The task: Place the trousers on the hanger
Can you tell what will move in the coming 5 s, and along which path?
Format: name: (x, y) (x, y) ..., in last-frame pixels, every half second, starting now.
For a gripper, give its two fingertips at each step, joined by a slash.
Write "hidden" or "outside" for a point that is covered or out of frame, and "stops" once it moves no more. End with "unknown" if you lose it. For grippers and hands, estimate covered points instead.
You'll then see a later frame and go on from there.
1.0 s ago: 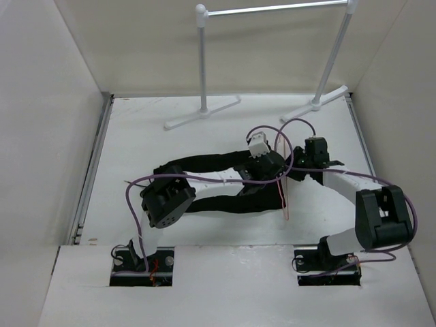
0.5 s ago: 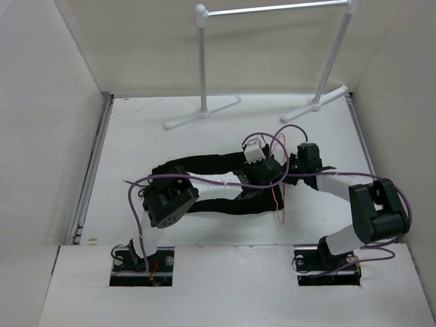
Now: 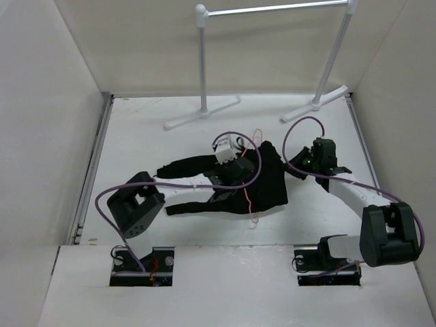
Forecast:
black trousers: (228, 181) (231, 182) (230, 182) (233, 149) (232, 155) (243, 148) (238, 132) (269, 95) (291, 87) (296, 87) (296, 90)
pink wire hanger: (251, 178) (223, 180) (223, 173) (224, 126) (237, 123) (240, 124) (246, 96) (278, 56) (303, 48) (307, 49) (309, 50)
robot's left gripper: (239, 167)/(241, 167) (211, 168)/(213, 167) (218, 159)/(220, 159) (226, 108)/(228, 108) (240, 106)/(243, 106) (242, 107)/(245, 107) (200, 80)/(229, 74) (175, 107)/(201, 97) (179, 122)/(202, 112) (178, 131)/(201, 120) (178, 134)/(200, 122)
robot's right gripper: (282, 166)/(282, 166) (284, 173)/(284, 173) (283, 170)/(288, 177) (283, 126)/(291, 131) (229, 141)/(238, 140) (229, 142)/(229, 142) (236, 114)/(236, 114) (268, 54)/(268, 54) (290, 55)/(290, 55) (289, 58)/(294, 66) (304, 64)/(314, 80)

